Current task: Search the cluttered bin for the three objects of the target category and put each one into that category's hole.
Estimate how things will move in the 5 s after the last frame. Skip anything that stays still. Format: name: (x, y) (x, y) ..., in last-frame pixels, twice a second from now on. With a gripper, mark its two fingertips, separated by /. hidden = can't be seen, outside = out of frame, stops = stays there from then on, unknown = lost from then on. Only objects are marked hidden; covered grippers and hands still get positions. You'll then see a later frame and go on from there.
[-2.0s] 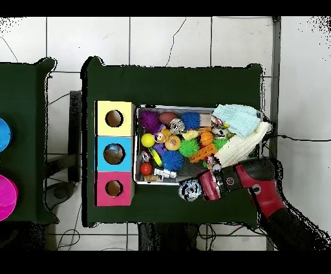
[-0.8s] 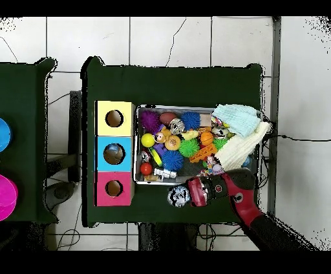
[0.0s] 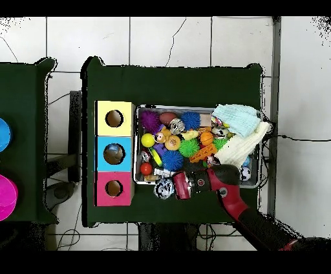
silver patterned ball: (164, 188) (162, 179) (163, 176) (162, 171) (156, 157) (152, 155) (142, 159) (131, 163) (125, 162) (121, 160) (118, 156)
gripper: (157, 184)/(159, 195) (156, 176)/(157, 186) (156, 174)/(157, 184) (155, 168)/(156, 179) (150, 154)/(151, 165) (146, 151)/(147, 161) (137, 156)/(138, 167) (126, 160)/(126, 170) (121, 159)/(121, 170) (115, 157)/(116, 168) (113, 153)/(114, 163)

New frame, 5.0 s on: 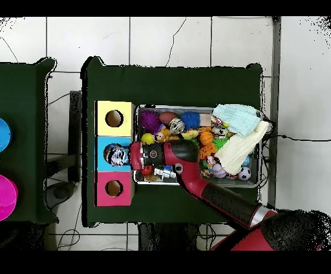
gripper: (113, 153)/(114, 164) (114, 149)/(114, 159) (114, 150)/(116, 160) (114, 151)/(117, 161) (113, 151)/(117, 160) (113, 151)/(119, 160) (116, 151)/(122, 160) (121, 149)/(126, 158) (143, 151)/(147, 160) (183, 159)/(186, 169) (215, 169)/(219, 178)

